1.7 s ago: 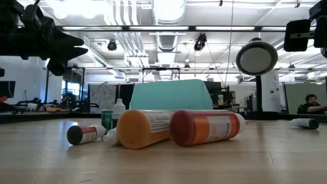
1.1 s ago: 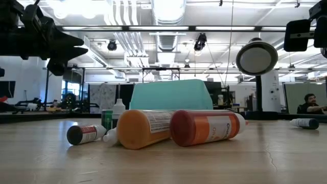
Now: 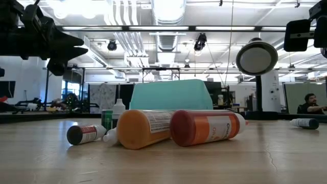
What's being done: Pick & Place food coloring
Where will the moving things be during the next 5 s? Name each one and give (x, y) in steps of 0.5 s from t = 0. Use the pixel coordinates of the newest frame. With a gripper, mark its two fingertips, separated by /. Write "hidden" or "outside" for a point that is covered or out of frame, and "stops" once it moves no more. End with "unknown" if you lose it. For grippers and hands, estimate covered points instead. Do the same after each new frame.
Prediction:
robot's left gripper: (88, 58)/(87, 53) (88, 58)/(87, 53) (88, 58)/(87, 53) (88, 58)/(87, 53) (88, 59)/(87, 53) (88, 58)/(87, 53) (88, 53)/(88, 44) (89, 53)/(89, 45) (89, 53)/(89, 44) (89, 53)/(89, 44) (84, 48)/(83, 39)
robot's right gripper: outside outside (316, 25)/(302, 30) (250, 56)/(248, 61) (233, 60)/(232, 63) (221, 69)/(222, 73) (213, 75)/(214, 78) (204, 71)/(205, 72) (188, 31)/(188, 33) outside/(202, 1) (189, 2)/(189, 5)

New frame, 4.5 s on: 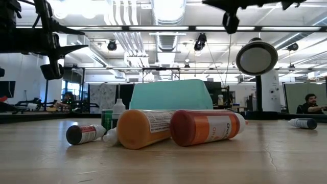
robot's left gripper: (89, 53)/(89, 44) (84, 48)/(83, 39) (87, 34)/(85, 25) (88, 46)/(88, 39) (100, 50)/(101, 44) (114, 67)/(116, 64) (131, 75)/(132, 73) (132, 78)/(134, 75) (133, 76)/(134, 74) (139, 84)/(140, 83) (149, 78)/(150, 76)
robot's right gripper: outside/(202, 1) (189, 2)/(189, 5) (184, 18)/(185, 19) (181, 48)/(182, 50) (207, 65)/(208, 67) (239, 85)/(240, 86) (252, 108)/(253, 109) (229, 92)/(232, 95) (227, 86)/(238, 93) (212, 103)/(226, 112) (210, 116)/(224, 125)

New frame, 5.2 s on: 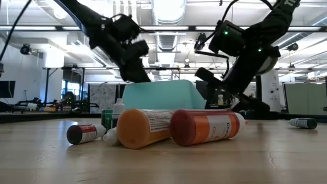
teal plastic bin: (163, 101) (159, 98) (145, 102) (140, 103) (135, 104) (133, 103) (145, 105) (160, 108) (170, 110) stops
robot's left gripper: (151, 90)/(152, 88) (141, 99)/(142, 98) (136, 96)/(137, 94) (118, 83)/(120, 83) (114, 102)/(116, 102) (107, 111)/(109, 111) (114, 107)/(116, 107) (101, 92)/(102, 91) (99, 90)/(100, 88) stops
robot's right gripper: (203, 117)/(217, 125) (191, 103)/(203, 111) (156, 60)/(165, 69) (169, 91)/(181, 97) (177, 110)/(190, 116) (165, 111)/(177, 116) (130, 68)/(139, 76) (144, 72)/(154, 76) (195, 105)/(205, 106) (204, 117)/(216, 117) (214, 128)/(221, 126)

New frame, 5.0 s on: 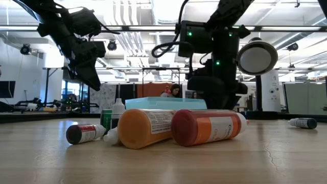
large light orange bottle: (150, 128) (150, 128) (150, 128) (150, 128) (150, 128) (150, 128) (150, 128) (150, 128) (150, 128) (149, 128) (141, 127)
small black bottle with white cap: (119, 118) (119, 118) (119, 118) (119, 118) (119, 118) (119, 118) (119, 118) (119, 118) (119, 118) (119, 118) (111, 118)
small white-capped dropper bottle: (119, 136) (119, 136) (119, 136) (119, 136) (119, 136) (119, 136) (119, 136) (119, 136) (119, 136) (118, 136) (109, 135)
robot's left gripper: (99, 90)/(100, 88) (100, 89)/(101, 87) (107, 85)/(109, 82) (110, 82)/(112, 80) (110, 82)/(112, 80) (110, 82)/(112, 80) (110, 83)/(111, 80) (101, 88)/(102, 86) stops
robot's right gripper: (214, 128)/(221, 126) (230, 120)/(233, 120) (301, 55)/(310, 61) outside outside outside outside (273, 94)/(243, 100) (246, 119)/(220, 119) (239, 134)/(216, 131) (242, 134)/(232, 133)

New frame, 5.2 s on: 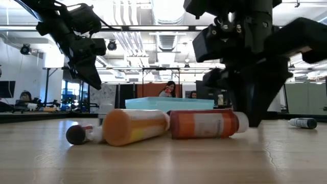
large red bottle with orange label: (209, 124) (274, 90) (323, 98) hidden hidden hidden hidden hidden hidden hidden hidden
large light orange bottle: (135, 127) (141, 127) (143, 128) stops
small white-capped dropper bottle: (103, 134) (108, 134) (110, 134) stops
robot's left gripper: (100, 88)/(101, 86) (105, 86)/(106, 83) (103, 89)/(104, 87) (101, 91)/(102, 89) (101, 91)/(102, 89) (99, 92)/(100, 90) (98, 93)/(99, 91) (100, 92)/(100, 90) (107, 88)/(107, 85) (111, 85)/(108, 84) (117, 111)/(112, 111)
robot's right gripper: (251, 125)/(245, 125) (317, 54)/(318, 56) outside outside (306, 77)/(306, 80) (199, 92)/(197, 93) (261, 113)/(265, 113) (279, 110)/(297, 110) (283, 116)/(299, 115) stops

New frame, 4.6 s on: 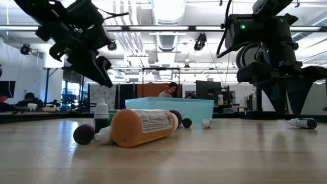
small bottle with pink-red label: hidden hidden hidden hidden hidden (52, 101) (37, 108) (39, 113) (41, 114) stops
robot's left gripper: (111, 90)/(107, 89) (116, 116)/(111, 117) (117, 127)/(112, 127) (116, 125)/(115, 125) (86, 112)/(86, 112) (41, 95)/(41, 95) (37, 106)/(35, 106) (40, 109)/(37, 109) (50, 110)/(45, 111) (89, 102)/(84, 101) (121, 104)/(118, 104)

